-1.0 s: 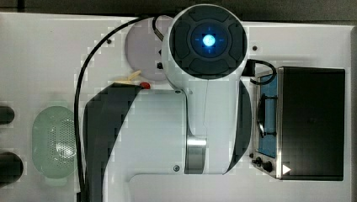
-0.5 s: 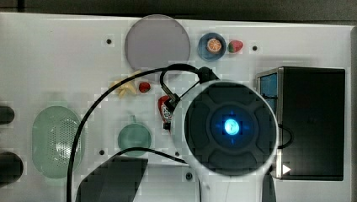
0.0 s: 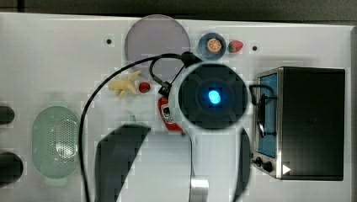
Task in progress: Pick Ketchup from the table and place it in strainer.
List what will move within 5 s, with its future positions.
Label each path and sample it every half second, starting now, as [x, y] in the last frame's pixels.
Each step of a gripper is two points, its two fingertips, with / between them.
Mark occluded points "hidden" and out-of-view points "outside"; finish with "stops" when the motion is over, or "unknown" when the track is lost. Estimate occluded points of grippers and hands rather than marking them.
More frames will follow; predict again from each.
red ketchup bottle: [170, 114] [170, 114] hidden [170, 114] hidden hidden hidden [145, 132] [101, 140] [71, 142] [60, 143]
gripper: [204, 118]/[173, 98] [191, 118]/[163, 116] [189, 107]/[163, 111] [186, 110]/[163, 115] [184, 118]/[164, 122] [184, 115]/[168, 118] [187, 113]/[169, 117] [160, 114]/[138, 119] [103, 132]/[83, 135] [69, 141]/[48, 142] [65, 144]/[45, 143]

